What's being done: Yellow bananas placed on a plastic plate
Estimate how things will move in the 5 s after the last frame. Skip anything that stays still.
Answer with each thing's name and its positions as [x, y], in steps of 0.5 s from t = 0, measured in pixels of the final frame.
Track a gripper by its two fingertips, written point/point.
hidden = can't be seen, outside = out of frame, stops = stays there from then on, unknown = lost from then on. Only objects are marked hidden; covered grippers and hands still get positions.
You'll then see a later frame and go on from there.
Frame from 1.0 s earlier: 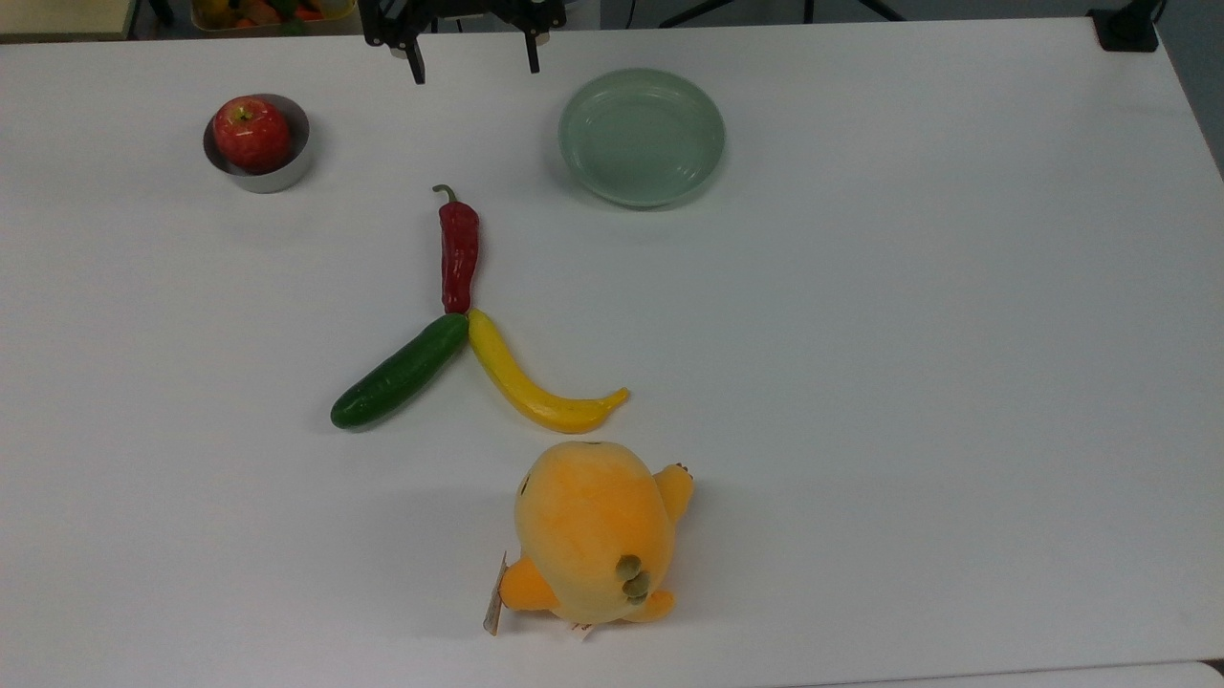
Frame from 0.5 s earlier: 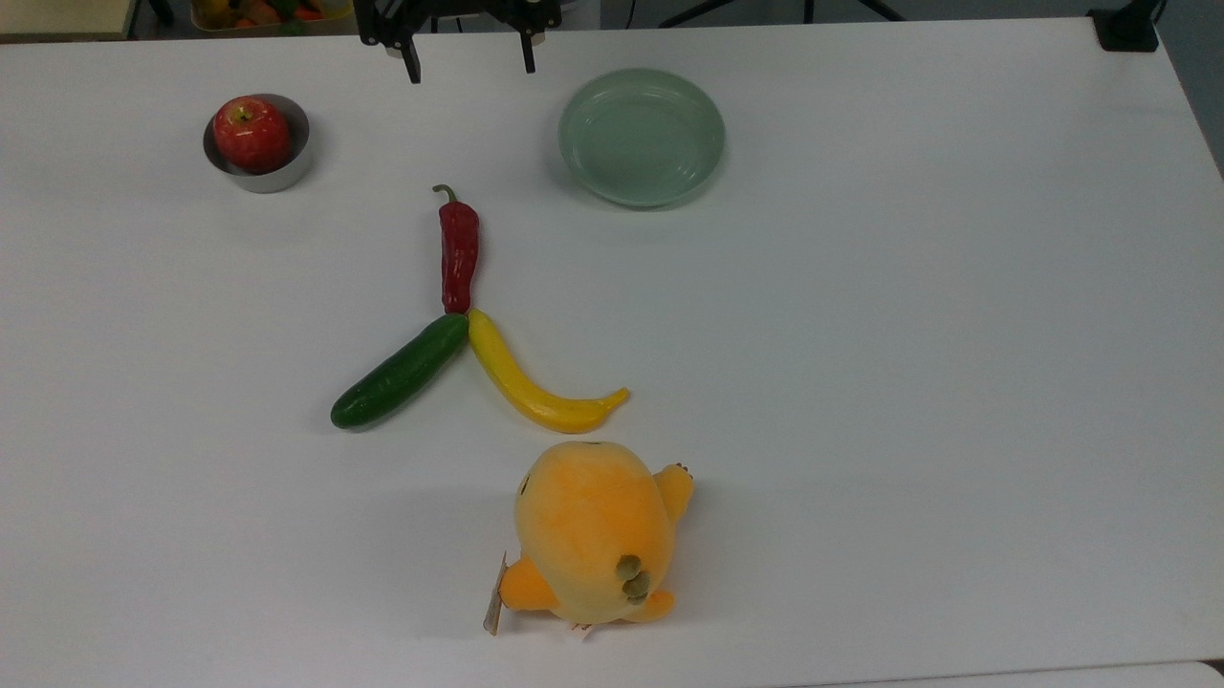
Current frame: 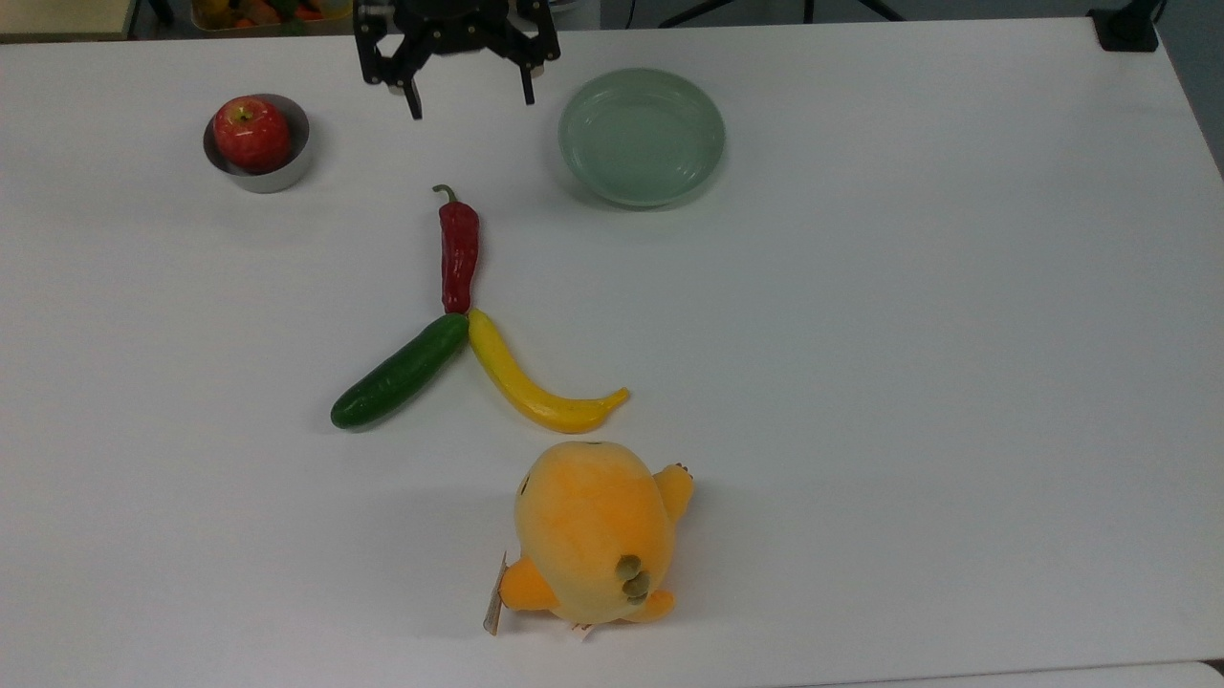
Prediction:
yellow banana: [535, 392] [535, 392] [535, 392] [535, 392] [535, 392] [538, 396] [541, 401] [550, 356] [573, 239] [602, 155] [625, 139]
black robot gripper: [417, 118]/[530, 103] [409, 228]/[515, 195] [437, 338]/[533, 306] [471, 377]/[554, 342] [472, 394]/[551, 362] [488, 394]/[536, 373] [498, 393]/[526, 379] [504, 345]/[534, 332] [521, 221]/[553, 208] [550, 127]/[581, 114] [578, 105]/[607, 93]

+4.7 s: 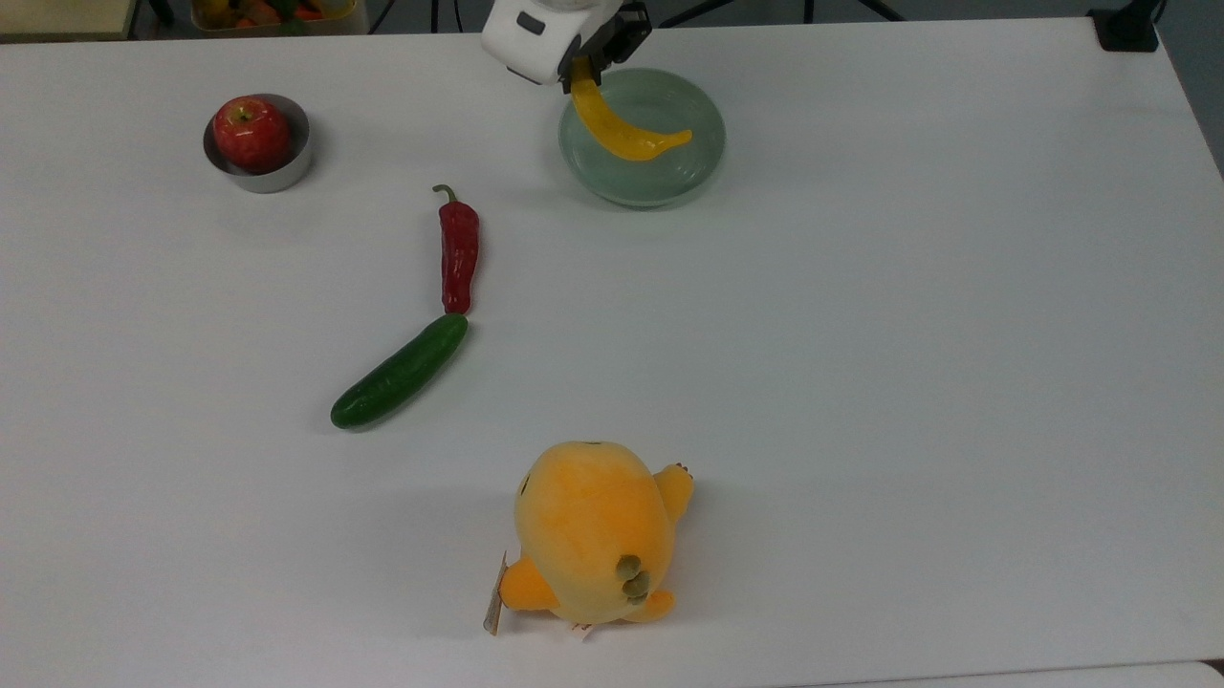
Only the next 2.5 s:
yellow banana: [620, 128] [631, 149] [655, 166] stops
black robot gripper: [568, 94]/[599, 82] [587, 116]/[615, 103] [615, 133]/[642, 122] [609, 136]/[648, 122] [594, 134]/[661, 119] [586, 129]/[669, 117]

